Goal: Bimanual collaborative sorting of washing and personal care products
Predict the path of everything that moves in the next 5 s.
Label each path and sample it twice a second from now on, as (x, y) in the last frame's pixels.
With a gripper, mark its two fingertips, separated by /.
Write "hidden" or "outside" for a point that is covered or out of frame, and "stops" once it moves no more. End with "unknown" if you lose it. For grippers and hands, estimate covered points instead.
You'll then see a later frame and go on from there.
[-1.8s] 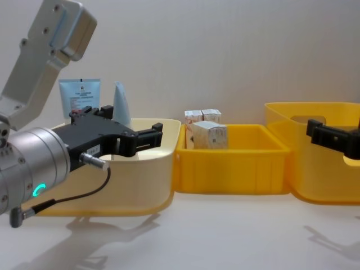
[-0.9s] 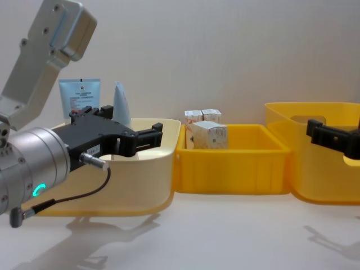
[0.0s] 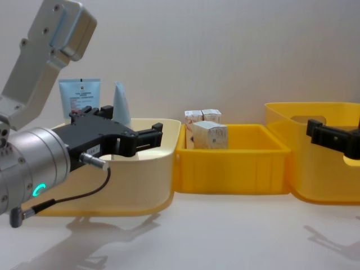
patterned white tissue pack: (210, 150) (210, 150) (210, 150) (210, 150) (210, 150) (210, 150) (210, 150) (211, 151) (213, 149) (246, 118) (288, 80)
right gripper: (309, 128)/(359, 123) (276, 123)/(328, 113) (219, 112)/(267, 101) (197, 103)/(245, 95) (193, 114)/(240, 106) (190, 129)/(237, 122) (189, 141)/(234, 134) (191, 145)/(233, 138) (198, 143)/(224, 139) (231, 113)/(255, 110) (270, 76)/(295, 73)

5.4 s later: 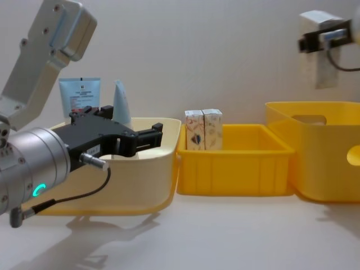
patterned white tissue pack: (321, 49) (349, 81) (355, 135) (357, 157) stops
left gripper: (109, 113)/(159, 134) (109, 113)/(159, 134) (109, 113)/(159, 134) (107, 102)/(157, 123) (105, 94)/(152, 114) (94, 105)/(140, 122) (90, 113)/(136, 127) (96, 116)/(139, 127) (98, 116)/(142, 127) stops

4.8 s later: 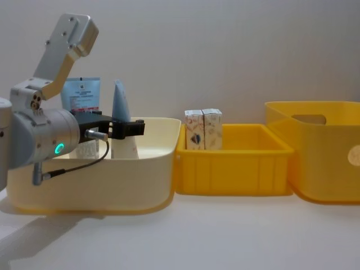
blue and white cleanser tube: (124, 134) (124, 134) (119, 133) (116, 132) (117, 131) (122, 124) (126, 118) (138, 90) (159, 33) (173, 0) (182, 1)
left gripper: (98, 118)/(142, 128) (98, 119)/(140, 129) (104, 121)/(133, 127) (108, 123)/(127, 127) (110, 121)/(127, 125) (114, 114)/(131, 118) (118, 108)/(136, 111) (128, 78)/(146, 79) (147, 21)/(166, 21) (159, 0)/(178, 0) outside

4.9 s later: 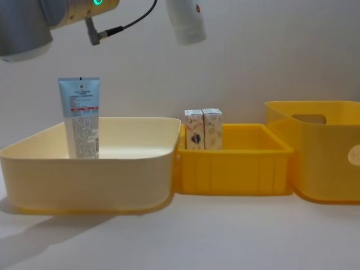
blue and white cleanser tube: (181, 0) (186, 4) (191, 9) (202, 6) (207, 5) (206, 10) (204, 17) (204, 18) (207, 15) (212, 13) (218, 11)
left gripper: outside outside (180, 0)/(199, 0) outside (194, 0)/(213, 0) (192, 0)/(211, 0) (190, 0)/(209, 0) (190, 0)/(210, 0) (194, 0)/(213, 0) (198, 0)/(217, 0) (203, 0)/(222, 0)
right gripper: outside outside (310, 7)/(352, 1) (301, 20)/(343, 8) (270, 32)/(307, 20) (251, 31)/(286, 18) (237, 27)/(270, 13) (220, 33)/(253, 17) (210, 39)/(241, 23) (200, 44)/(229, 29) (193, 50)/(220, 34)

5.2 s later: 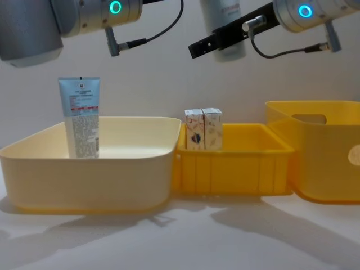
blue and white cleanser tube: (220, 10) (218, 11) (218, 11) (217, 11) (217, 11) (217, 11) (261, 9) (306, 7) (336, 13) (337, 33) (332, 79)
right gripper: (191, 52)/(217, 37) (191, 51)/(210, 39) (191, 49)/(205, 42) (191, 49)/(205, 42) (191, 49)/(205, 43) (191, 49)/(204, 43) (236, 48)/(250, 42) (281, 47)/(296, 41) (312, 55)/(329, 50) (316, 77)/(333, 71) (309, 92)/(339, 84)

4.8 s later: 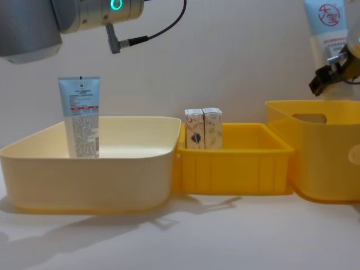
blue and white cleanser tube: (331, 48) (332, 125) (335, 136) (339, 147) stops
right gripper: (312, 89)/(330, 83) (304, 96)/(351, 86) (304, 98)/(351, 87) (303, 99)/(351, 87) (303, 99)/(351, 87) (300, 87)/(347, 75) (327, 72)/(359, 63) outside outside outside outside

